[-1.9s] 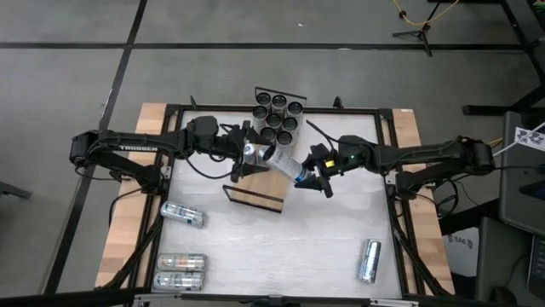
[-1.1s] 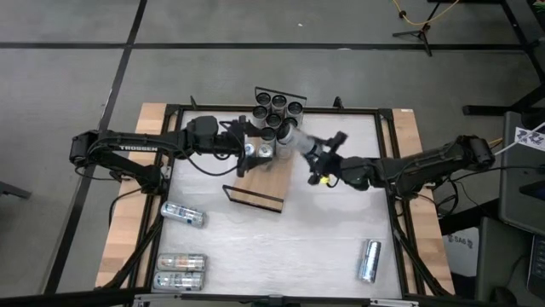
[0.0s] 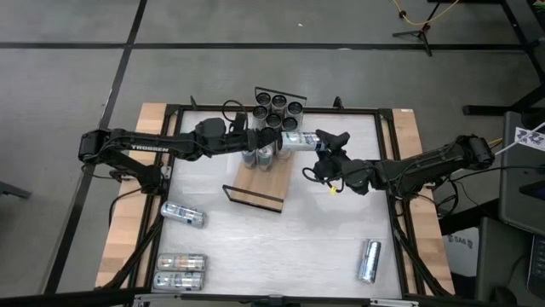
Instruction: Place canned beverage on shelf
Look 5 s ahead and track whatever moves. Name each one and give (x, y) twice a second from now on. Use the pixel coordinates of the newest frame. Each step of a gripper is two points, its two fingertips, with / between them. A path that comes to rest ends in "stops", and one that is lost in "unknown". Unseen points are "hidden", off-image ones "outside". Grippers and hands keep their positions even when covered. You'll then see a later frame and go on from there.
white can with black lid: (302, 142) (299, 146) (298, 148) (297, 150) (296, 151) (296, 151) (296, 149) (297, 149) (301, 144) stops
robot's left gripper: (276, 137)/(280, 135) (277, 143)/(281, 137) (277, 149)/(281, 140) (282, 154)/(285, 142) (292, 156)/(294, 143) (292, 156)/(294, 145) (292, 154)/(294, 146) (292, 154)/(294, 147) (292, 151)/(294, 145) (292, 148)/(294, 142) (289, 143)/(289, 142)
robot's right gripper: (314, 142)/(318, 131) (310, 143)/(313, 133) (309, 144)/(311, 134) (309, 144)/(310, 135) (309, 145)/(310, 136) (309, 145)/(310, 136) (309, 145)/(310, 135) (309, 145)/(310, 135) (316, 138)/(319, 128) (326, 131)/(333, 119) (344, 124)/(357, 111)

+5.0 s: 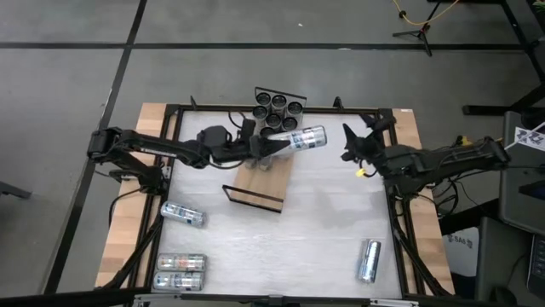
white can with black lid: (301, 140) (266, 148) (234, 163) (236, 160) (239, 160) (244, 169) (247, 171) (247, 171) (244, 173) (242, 174) (240, 175)
robot's left gripper: (289, 143)/(289, 142) (257, 140)/(258, 145) (225, 159)/(227, 168) (224, 145)/(227, 157) (233, 154)/(234, 167) (238, 165)/(238, 178) (240, 165)/(241, 178) (241, 164)/(242, 177) (240, 167)/(241, 182) stops
robot's right gripper: (344, 124)/(357, 111) (345, 125)/(359, 111) (339, 128)/(354, 115) (323, 144)/(334, 128) (312, 147)/(320, 131) (310, 151)/(318, 134) stops

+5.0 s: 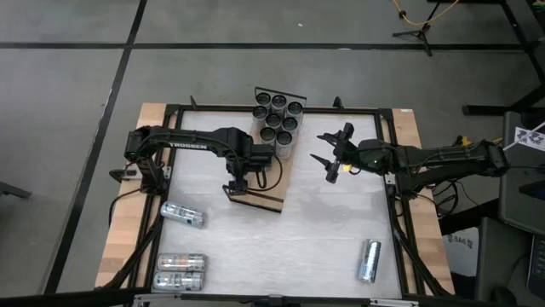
robot's left gripper: (239, 166)/(240, 184) (239, 166)/(239, 184) (237, 163)/(238, 182) (229, 160)/(231, 180) (211, 167)/(214, 188) (218, 174)/(220, 196) (223, 186)/(224, 206) (230, 189)/(229, 209) stops
robot's right gripper: (311, 154)/(317, 137) (311, 154)/(317, 137) (311, 154)/(317, 137) (311, 154)/(317, 137) (311, 154)/(317, 137) (312, 159)/(317, 142) (329, 166)/(333, 153) (334, 180)/(335, 169) (339, 214)/(346, 205) (346, 236)/(356, 228) (363, 241)/(375, 233)

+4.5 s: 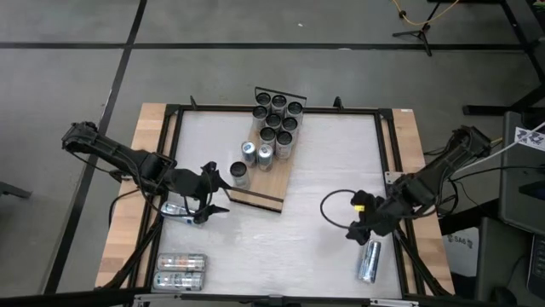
silver and blue can: (370, 261) (370, 261) (370, 261) (370, 261) (370, 261) (370, 261) (370, 261) (367, 260) (362, 257) (355, 249) (346, 220)
robot's right gripper: (346, 236)/(356, 228) (363, 241)/(375, 233) (363, 245)/(374, 235) (371, 255)/(384, 247) (366, 265)/(379, 255) (367, 263)/(381, 255) (364, 260)/(379, 254) (359, 256)/(374, 251) (352, 255)/(366, 250) (346, 248)/(357, 245) (333, 219)/(341, 211)

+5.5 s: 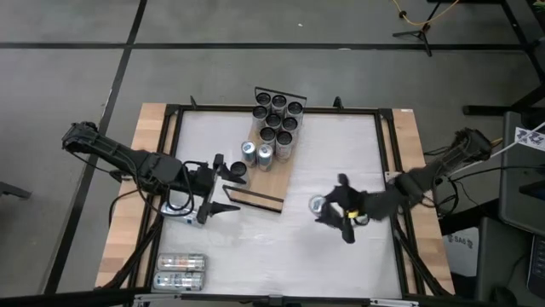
silver and blue can: (321, 208) (310, 191) (298, 186) (298, 193) (300, 195) stops
robot's left gripper: (247, 183)/(241, 207) (254, 181)/(251, 205) (264, 160)/(262, 184) (285, 164)/(281, 188) (291, 174)/(286, 197) (292, 175)/(287, 197) (297, 181)/(290, 202) (297, 181)/(291, 202) stops
robot's right gripper: (316, 217)/(317, 202) (307, 203)/(299, 188) (295, 196)/(287, 185) (292, 200)/(286, 191) stops

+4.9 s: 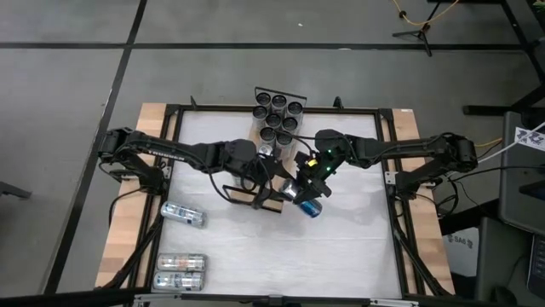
silver and blue can: (301, 198) (301, 200) (292, 168) (284, 168) (279, 171) (275, 174) stops
robot's left gripper: (296, 183)/(292, 197) (296, 183)/(291, 197) (288, 154)/(286, 169) (280, 149)/(280, 162) (277, 157)/(277, 170) (275, 163)/(275, 176) (276, 163)/(275, 176) (276, 162)/(276, 177) (281, 161)/(281, 176) (288, 151)/(289, 168) (278, 167)/(277, 177)
robot's right gripper: (293, 202)/(289, 195) (300, 191)/(293, 182) (313, 169)/(313, 154) (307, 161)/(312, 145) (302, 164)/(308, 149) stops

